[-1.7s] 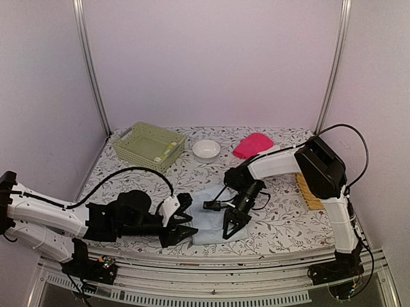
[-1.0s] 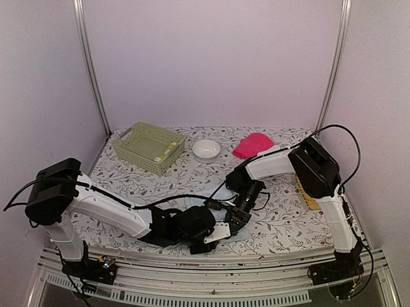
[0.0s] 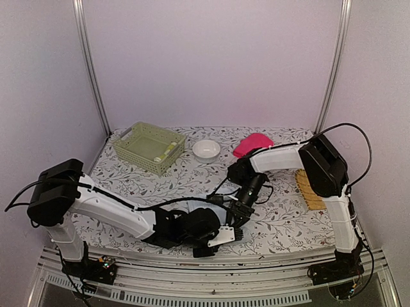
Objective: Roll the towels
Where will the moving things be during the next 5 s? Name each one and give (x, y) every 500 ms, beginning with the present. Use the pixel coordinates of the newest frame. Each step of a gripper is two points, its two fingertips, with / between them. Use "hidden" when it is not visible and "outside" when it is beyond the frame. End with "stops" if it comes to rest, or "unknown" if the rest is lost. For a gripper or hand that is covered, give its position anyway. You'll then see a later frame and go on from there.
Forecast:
light blue towel: (218, 218) (221, 222) (222, 224) (224, 226) (224, 226) (223, 226) (221, 225) (219, 221) (221, 219) stops
robot's left gripper: (220, 240)/(220, 244) (220, 243)/(221, 246) (220, 243)/(221, 246) (222, 243)/(223, 245) (222, 243)/(223, 244) (221, 242)/(222, 243) (218, 240)/(220, 243) (191, 224)/(197, 231) (209, 221)/(213, 237) (222, 226)/(224, 240) (223, 227)/(224, 234)
robot's right gripper: (229, 232)/(228, 231) (231, 219)/(231, 216) (230, 216)/(231, 213) (252, 166)/(251, 159) (243, 242)/(238, 229) (232, 249)/(228, 238) (227, 244)/(225, 236) (225, 239)/(224, 235) (229, 231)/(228, 230) stops

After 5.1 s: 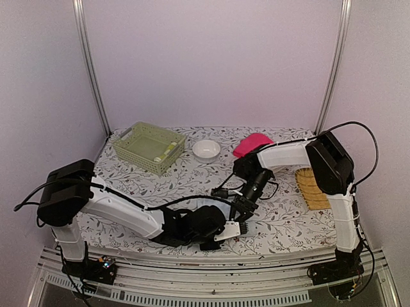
robot's left gripper: (224, 228)/(224, 234) (224, 235)/(225, 240) (224, 236)/(224, 240) (227, 235)/(228, 238) (226, 233)/(227, 235) (226, 233)/(227, 235) (221, 231)/(224, 234) (195, 214)/(202, 226) (222, 224)/(225, 239) (224, 226)/(225, 234) (224, 224)/(225, 230)
robot's right gripper: (232, 227)/(231, 225) (236, 212)/(236, 209) (235, 215)/(236, 212) (241, 163)/(243, 156) (248, 215)/(244, 202) (238, 241)/(234, 226) (232, 237)/(231, 233) (231, 229)/(231, 228) (232, 228)/(232, 227) (233, 227)/(233, 226) (250, 171)/(247, 163)

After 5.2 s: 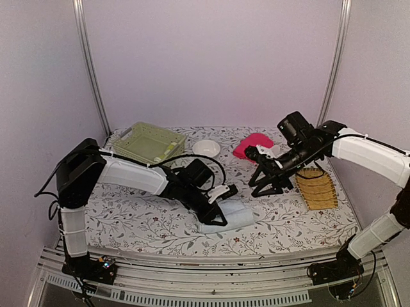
light blue towel: (225, 217) (226, 222) (225, 223) (219, 226) (217, 225) (217, 226) (218, 225) (217, 223) (214, 220) stops
robot's left gripper: (223, 222)/(225, 225) (224, 226)/(225, 227) (222, 224)/(225, 226) (195, 213)/(203, 220) (199, 225)/(206, 241) (211, 225)/(214, 241) (214, 228)/(216, 238) (214, 220)/(217, 228) (211, 218)/(214, 223) (209, 218)/(212, 222) (206, 217)/(210, 220)
robot's right gripper: (252, 196)/(249, 186) (239, 230)/(237, 215) (232, 229)/(231, 222) (226, 231)/(224, 226) (223, 229)/(222, 226) (223, 232)/(222, 230) (227, 230)/(225, 225) (244, 187)/(241, 177) (241, 215)/(240, 204) (227, 222)/(226, 208) (221, 219)/(220, 212)

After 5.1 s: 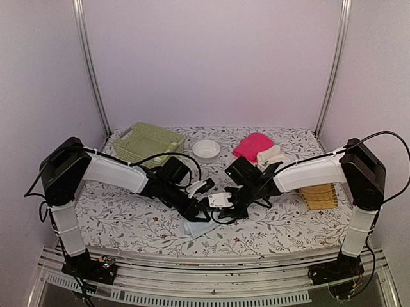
light blue towel: (210, 221) (207, 225) (205, 226) (204, 225) (204, 225) (192, 185) (162, 133) (147, 138) (155, 144) (160, 145) (161, 145)
robot's left gripper: (204, 215)/(209, 220) (183, 203)/(191, 211) (195, 214)/(202, 229) (209, 220)/(213, 235) (209, 220)/(210, 224) (204, 195)/(205, 199) (163, 124)/(166, 126) (144, 137)/(147, 138) (156, 143)/(159, 144) (164, 146)/(166, 147) (163, 146)/(169, 149)
robot's right gripper: (220, 218)/(218, 213) (218, 226)/(217, 221) (216, 222)/(216, 220) (216, 220)/(216, 219) (220, 217)/(220, 213) (264, 176)/(263, 166) (261, 189)/(263, 180) (260, 189)/(263, 179) (260, 191)/(263, 181) (260, 193)/(263, 184) (260, 195)/(263, 186)

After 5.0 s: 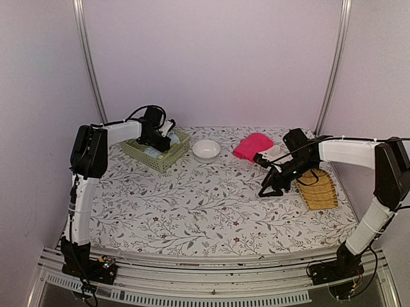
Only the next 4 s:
robot's left gripper: (163, 146)/(169, 149) (161, 146)/(169, 150) (158, 145)/(167, 150) (156, 142)/(167, 147) (158, 132)/(162, 134) (166, 141)/(166, 141) (161, 135)/(168, 137) (135, 99)/(156, 101) (118, 100)/(140, 105)
robot's right gripper: (260, 195)/(263, 186) (260, 196)/(263, 187) (260, 196)/(263, 187) (261, 197)/(263, 187) (261, 197)/(263, 187) (261, 197)/(264, 188) (261, 187)/(265, 177) (293, 112)/(307, 106) (305, 95)/(323, 95)

